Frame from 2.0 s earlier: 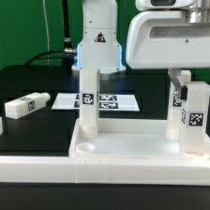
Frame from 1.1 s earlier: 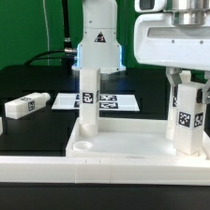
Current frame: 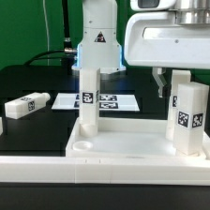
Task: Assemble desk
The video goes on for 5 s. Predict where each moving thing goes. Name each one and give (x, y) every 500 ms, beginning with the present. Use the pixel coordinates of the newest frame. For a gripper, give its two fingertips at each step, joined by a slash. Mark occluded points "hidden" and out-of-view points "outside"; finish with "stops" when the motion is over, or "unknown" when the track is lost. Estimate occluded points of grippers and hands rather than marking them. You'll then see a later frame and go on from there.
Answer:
white desk leg: (190, 118) (190, 118) (190, 118) (184, 119) (183, 119) (184, 120) stops
white desk top: (138, 141) (138, 141) (138, 141) (130, 140) (131, 140) (132, 140) stops
gripper: (171, 97)/outside (167, 100)/outside (168, 101)/(208, 100) (178, 101)/(198, 101) (175, 100)/(196, 102) (178, 100)/(195, 104) (173, 99)/(200, 105) (170, 98)/outside (166, 101)/outside (166, 103)/(208, 102) (168, 103)/(200, 101)

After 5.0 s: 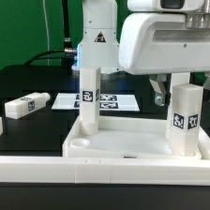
white desk top: (133, 140) (127, 138) (129, 138) (131, 139) stops
gripper: (168, 103)/(200, 101) (175, 103)/(192, 102) (173, 102)/(193, 103) (176, 101)/(196, 104) (181, 101)/(197, 105) (184, 101)/(197, 105) (171, 99)/(207, 107) (166, 100)/outside (167, 98)/outside (175, 99)/(203, 98) (178, 99)/(198, 99)

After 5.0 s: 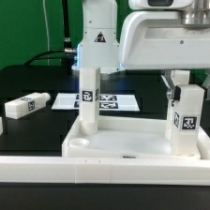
white desk leg: (187, 120) (179, 120) (176, 119) stops
white desk top: (133, 140) (128, 137) (127, 136) stops
gripper: (178, 99)/(198, 99) (173, 98)/(194, 100) (161, 97)/(196, 102) (159, 91)/(203, 96) (120, 57)/(163, 57) (107, 58)/(150, 58) (71, 62)/(108, 62) (71, 62)/(108, 63) (29, 67)/(64, 67) (17, 68)/(51, 69) outside/(23, 91)

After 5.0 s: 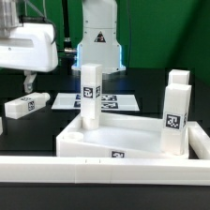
white desk leg: (27, 105) (27, 105) (27, 105) (27, 105) (27, 105) (27, 105) (29, 100) (33, 93) (38, 85) (38, 81) (34, 82)
gripper: outside/(23, 91) outside/(28, 92) (6, 94)/(32, 95) (4, 98)/(29, 99) (5, 102)/(30, 104) (8, 106)/(30, 108) (14, 106)/(25, 107) (23, 87)/(35, 87) (22, 88)/(34, 88) (25, 77)/(40, 77) (23, 75)/(38, 76)

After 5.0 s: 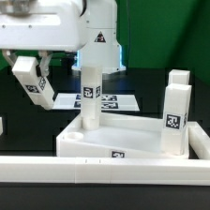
white desk leg: (34, 82) (37, 83) (41, 85) (51, 87) (66, 89) (70, 96) (73, 100) (72, 104) stops
gripper: (23, 75)/(38, 76) (21, 72)/(37, 74) (34, 68)/(52, 70) (35, 70)/(52, 72) (61, 73)/(79, 75) (61, 80)/(80, 82) (64, 83)/(82, 85) (64, 88)/(82, 91) (64, 88)/(82, 90) (52, 86)/(91, 92) (46, 70)/(87, 73)

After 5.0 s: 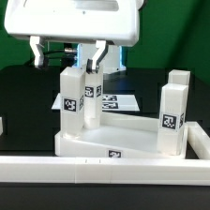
gripper: (46, 70)/(87, 73) (44, 74)/(85, 78) (50, 80)/(90, 81) (52, 83)/(92, 85) (62, 85)/(79, 86) (62, 85)/(77, 87) (66, 85)/(75, 89) (75, 85)/(75, 91) (73, 81)/(78, 94) (64, 82)/(84, 93) (55, 84)/(90, 92)

